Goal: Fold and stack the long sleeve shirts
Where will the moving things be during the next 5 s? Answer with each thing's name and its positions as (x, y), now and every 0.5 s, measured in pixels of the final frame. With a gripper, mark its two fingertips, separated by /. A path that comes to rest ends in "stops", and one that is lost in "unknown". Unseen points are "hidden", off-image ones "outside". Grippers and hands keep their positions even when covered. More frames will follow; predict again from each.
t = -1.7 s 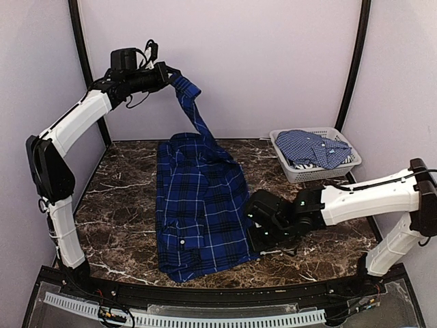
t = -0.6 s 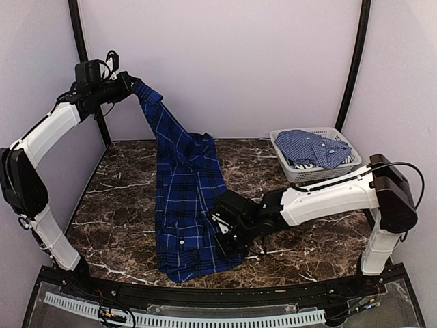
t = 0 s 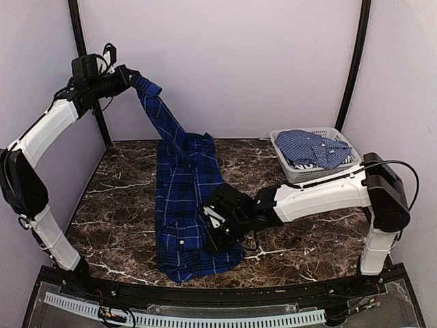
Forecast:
blue plaid long sleeve shirt: (189, 198) (189, 201) (188, 202) (188, 204) (187, 206) (187, 207) (186, 207) (189, 208) (193, 209) (195, 211) (195, 212)
robot's left gripper: (139, 75)/(139, 74) (135, 97)/(136, 97) (113, 114)/(113, 113) (105, 137)/(105, 136) (112, 167)/(113, 167) (105, 178)/(105, 177) (104, 186)/(105, 185) (116, 149)/(117, 149) (152, 156)/(153, 155) (206, 205)/(207, 205) (223, 217)/(224, 218)
robot's right gripper: (206, 250)/(206, 250) (201, 247)/(211, 243) (216, 225)/(227, 223) (219, 227)/(230, 224) (220, 228)/(232, 225) (219, 224)/(231, 221) (216, 217)/(228, 215) (216, 239)/(226, 235) (225, 249)/(235, 243) (235, 205)/(248, 202) (246, 212)/(260, 210)

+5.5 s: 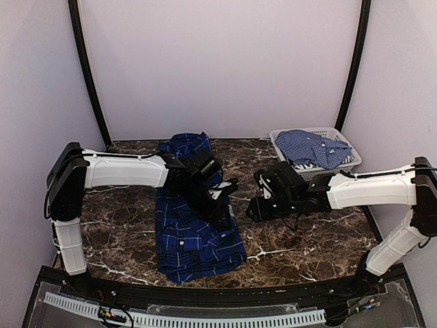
blue plaid long sleeve shirt: (195, 212) (195, 212) (195, 212) (196, 214) (199, 226) (202, 243) stops
robot's left gripper: (221, 225)/(231, 228) (206, 198)/(220, 198) (189, 172)/(198, 169) (186, 172)/(195, 169) (199, 187)/(207, 184) (199, 189)/(209, 185) (189, 160)/(198, 156) (185, 169)/(193, 165) (182, 169)/(190, 164) (182, 169)/(190, 165) (185, 161)/(194, 157)
robot's right gripper: (247, 212)/(261, 210) (238, 217)/(251, 215) (216, 226)/(226, 223) (215, 241)/(225, 236) (220, 268)/(229, 262) (219, 215)/(230, 211) (215, 167)/(223, 167) (231, 164)/(237, 166) (233, 161)/(243, 163) (235, 164)/(243, 166) (233, 167)/(239, 168)

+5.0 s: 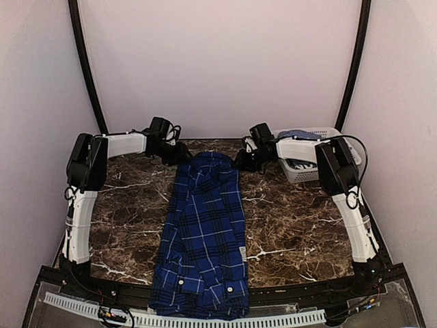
blue plaid long sleeve shirt: (203, 243) (203, 243) (203, 243) (204, 242) (205, 242) (205, 242) (205, 242) (205, 241) (205, 241) (205, 241) (206, 232)
robot's left gripper: (184, 162)/(193, 158) (217, 168)/(225, 168) (234, 208)/(242, 209) (238, 218)/(247, 220) (238, 208)/(247, 210) (213, 180)/(221, 179) (208, 176)/(215, 176) (205, 174)/(211, 173) (203, 162)/(210, 161) (197, 204)/(205, 202) (196, 205)/(203, 202)
robot's right gripper: (233, 166)/(239, 168) (233, 165)/(235, 166) (233, 164)/(235, 165) (234, 163)/(234, 163) (234, 156)/(244, 158) (235, 138)/(245, 141) (223, 162)/(231, 163) (223, 178)/(230, 180) (229, 172)/(235, 173) (222, 176)/(231, 178) (211, 209)/(220, 209)

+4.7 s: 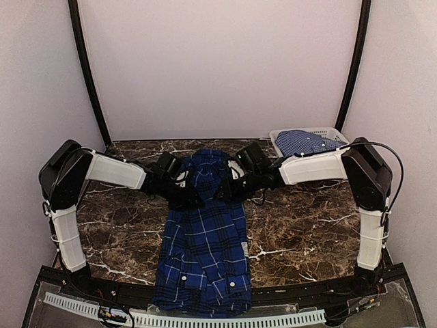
blue plaid long sleeve shirt: (205, 241) (207, 226) (209, 211) (210, 204) stops
robot's left gripper: (196, 208)/(203, 205) (197, 197)/(205, 194) (202, 172)/(209, 169) (200, 160)/(208, 156) (182, 217)/(189, 214) (179, 241)/(186, 237) (179, 250)/(186, 246) (173, 228)/(181, 225) (160, 226)/(168, 222) (165, 232)/(173, 227) (172, 237)/(179, 233)
robot's right gripper: (214, 197)/(223, 198) (212, 199)/(220, 199) (212, 175)/(222, 176) (217, 168)/(230, 169) (223, 207)/(237, 206) (223, 239)/(236, 236) (229, 256)/(242, 254) (238, 242)/(250, 241) (249, 239)/(258, 241) (248, 239)/(257, 241) (246, 238)/(254, 241)

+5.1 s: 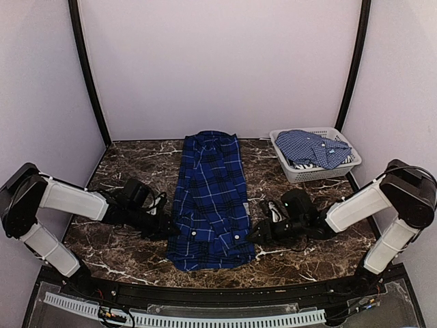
blue plaid long sleeve shirt: (210, 206) (211, 206) (208, 212) (205, 197) (203, 179) (203, 179) (203, 180) (204, 178) (205, 175) stops
robot's left gripper: (173, 237)/(180, 233) (178, 240)/(179, 239) (175, 246)/(176, 246) (175, 223)/(175, 222) (173, 199)/(173, 199) (174, 198)/(174, 198) (172, 206)/(172, 203) (173, 199)/(173, 197) (177, 188)/(177, 187) (176, 194)/(181, 182) (172, 184)/(182, 168)
robot's right gripper: (246, 238)/(253, 241) (249, 241)/(249, 241) (248, 243)/(248, 243) (240, 216)/(240, 216) (231, 184)/(231, 184) (232, 191)/(232, 191) (231, 197)/(231, 197) (236, 196)/(236, 196) (240, 189)/(240, 189) (235, 180)/(240, 185) (236, 166)/(248, 174)

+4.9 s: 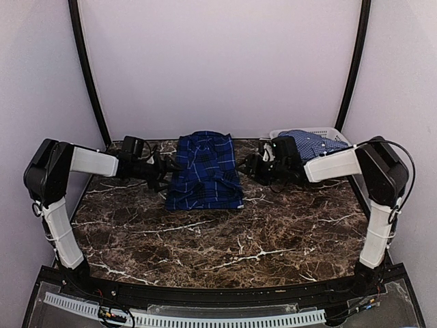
blue plaid long sleeve shirt: (205, 173) (204, 174) (204, 174) (204, 174) (205, 178) (204, 192) (203, 201) stops
robot's left gripper: (173, 185)/(182, 169) (164, 186)/(176, 174) (152, 204)/(160, 199) (161, 210)/(168, 206) (170, 208)/(171, 207) (168, 233)/(169, 233) (154, 239)/(162, 236) (157, 240)/(167, 236) (176, 231)/(179, 230) (175, 205)/(176, 205) (176, 201)/(177, 201)
robot's right gripper: (236, 167)/(247, 175) (226, 188)/(241, 187) (240, 209)/(250, 207) (239, 209)/(247, 208) (239, 207)/(239, 207) (242, 232)/(242, 232) (241, 240)/(252, 237) (237, 232)/(248, 228) (231, 217)/(234, 216) (226, 193)/(232, 192) (226, 176)/(239, 174)

